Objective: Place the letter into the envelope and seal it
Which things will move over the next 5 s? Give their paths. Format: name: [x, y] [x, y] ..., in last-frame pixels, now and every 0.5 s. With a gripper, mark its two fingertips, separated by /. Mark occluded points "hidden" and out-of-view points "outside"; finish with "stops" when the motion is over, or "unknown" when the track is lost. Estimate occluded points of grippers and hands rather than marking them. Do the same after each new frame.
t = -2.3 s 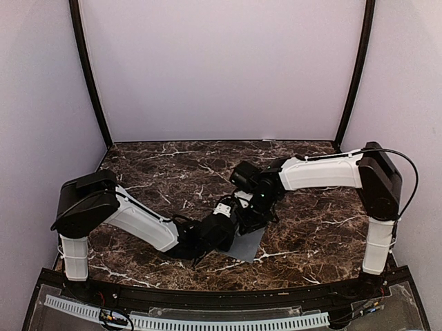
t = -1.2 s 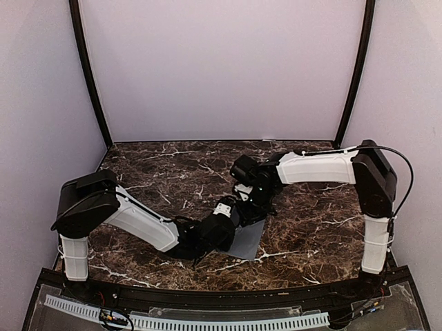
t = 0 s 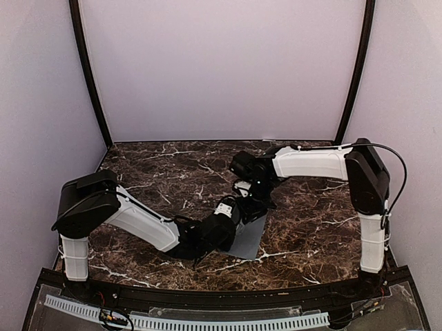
right gripper: [241, 219]/[247, 222] [241, 217]/[247, 220] [242, 223]/[248, 226] [239, 231]/[245, 234] [239, 228]/[244, 232] [240, 220]/[246, 224] [237, 217]/[243, 221] [236, 212]/[241, 215] [241, 200]/[245, 203] [252, 180]/[254, 185] [263, 162]/[262, 169]

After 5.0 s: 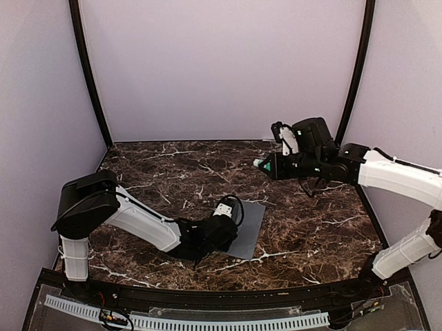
green and white glue stick: [267, 166] [275, 174] [276, 186] [265, 217] [262, 227] [261, 228] [258, 237] [255, 251] [253, 261] stops
left gripper: [234, 232]/[236, 236] [232, 223]/[236, 233] [230, 206]/[238, 230] [242, 212]/[247, 234] [255, 219]/[261, 240] [256, 224]/[260, 238] [253, 231]/[255, 239] [252, 241]/[251, 251] [249, 250]/[246, 260] stops
right gripper: [262, 162]/[262, 168] [270, 169]/[268, 175] [272, 182]/[269, 189] [261, 214]/[259, 220] [255, 224]/[254, 230] [256, 222]/[255, 228] [263, 208]/[264, 213] [257, 244]/[258, 249] [252, 250]/[254, 256] [250, 255]/[255, 257] [247, 260]/[255, 258]

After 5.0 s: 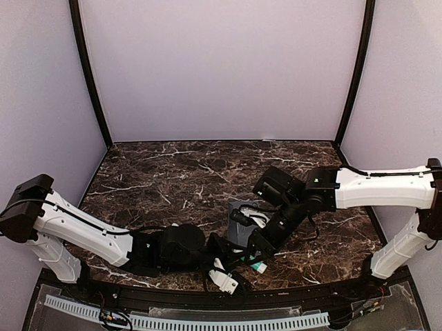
green and white glue stick: [253, 261] [252, 261] [251, 260] [249, 258] [248, 243] [243, 205] [227, 188] [209, 197] [196, 209] [192, 213] [192, 213]
left gripper: [249, 251]/[245, 260] [249, 252]/[244, 260] [247, 250]/[244, 259] [245, 248]/[242, 257] [241, 230]/[240, 253] [214, 194]/[228, 227] [199, 190]/[212, 220] [202, 211]/[202, 237] [197, 221]/[198, 241] [196, 226]/[198, 241] [196, 227]/[199, 238]
right gripper: [247, 260]/[255, 258] [247, 261]/[255, 259] [246, 261]/[254, 257] [245, 260]/[253, 256] [243, 246]/[250, 241] [236, 209]/[243, 203] [220, 193]/[228, 184] [201, 203]/[210, 190] [188, 216]/[198, 202] [184, 220]/[194, 206] [184, 219]/[194, 206]

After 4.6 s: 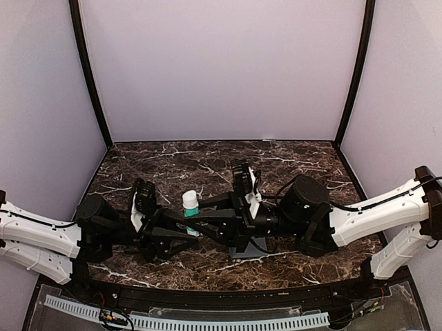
green and white glue stick: [192, 214] [192, 213] [192, 212] [192, 213] [192, 202] [193, 197] [192, 202] [183, 223] [190, 211] [197, 194] [196, 193]
left gripper: [196, 226]/[199, 240] [196, 227]/[199, 238] [196, 226]/[198, 239] [197, 226]/[200, 239] [197, 216]/[199, 226] [197, 209]/[198, 218] [197, 213]/[199, 223] [189, 228]/[191, 251] [191, 218]/[195, 244] [198, 204]/[202, 222] [198, 203]/[200, 215]
right gripper: [184, 220]/[194, 206] [184, 219]/[194, 205] [183, 219]/[194, 205] [184, 219]/[194, 205] [184, 206]/[195, 196] [184, 198]/[196, 191] [183, 203]/[195, 196] [175, 229]/[187, 216] [182, 216]/[194, 206] [188, 196]/[200, 190] [188, 195]/[200, 189]

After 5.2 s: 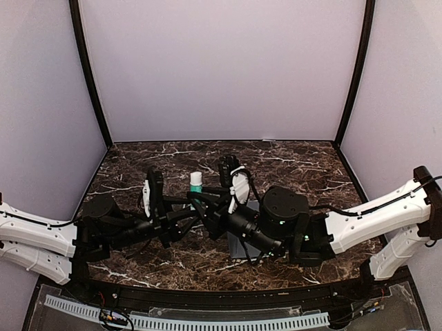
green and white glue stick: [196, 193] [196, 194] [195, 224] [190, 250] [200, 221] [206, 204] [205, 201] [205, 201] [205, 205] [203, 218] [196, 245]
left gripper: [198, 203]/[200, 215] [197, 205]/[200, 214] [198, 233]/[201, 244] [192, 259]/[193, 273] [199, 224]/[198, 251] [207, 209]/[210, 227] [208, 208]/[211, 220] [208, 208]/[210, 220] [208, 213]/[211, 224] [208, 226]/[210, 239] [199, 253]/[202, 266]
right gripper: [187, 194]/[200, 189] [188, 194]/[200, 189] [187, 230]/[198, 218] [184, 260]/[194, 243] [193, 228]/[204, 215] [198, 207]/[209, 199] [197, 203]/[208, 196] [197, 202]/[208, 196] [198, 208]/[208, 200] [196, 224]/[206, 212] [193, 253]/[200, 238]

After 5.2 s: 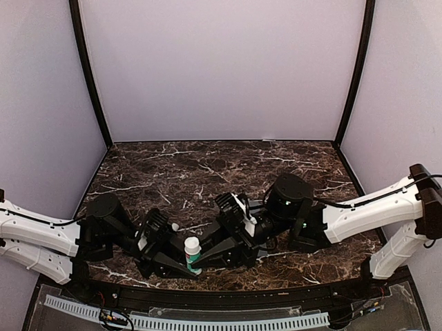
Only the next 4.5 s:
green and white glue stick: [193, 256] [205, 237] [213, 213] [211, 206] [210, 207] [210, 209] [210, 215] [205, 242] [203, 227] [198, 214]
left gripper: [196, 264]/[198, 277] [197, 241]/[191, 270] [207, 221]/[209, 244] [214, 216]/[218, 229] [214, 216]/[218, 228] [214, 217]/[219, 230] [215, 226]/[220, 237] [208, 254]/[211, 266] [207, 238]/[209, 249] [204, 226]/[206, 239]
right gripper: [191, 265]/[198, 249] [201, 245]/[209, 230] [207, 218]/[216, 207] [205, 210]/[215, 201] [204, 210]/[214, 202] [203, 213]/[213, 204] [203, 221]/[213, 210] [202, 251]/[209, 235] [200, 244]/[207, 222] [189, 230]/[201, 210]

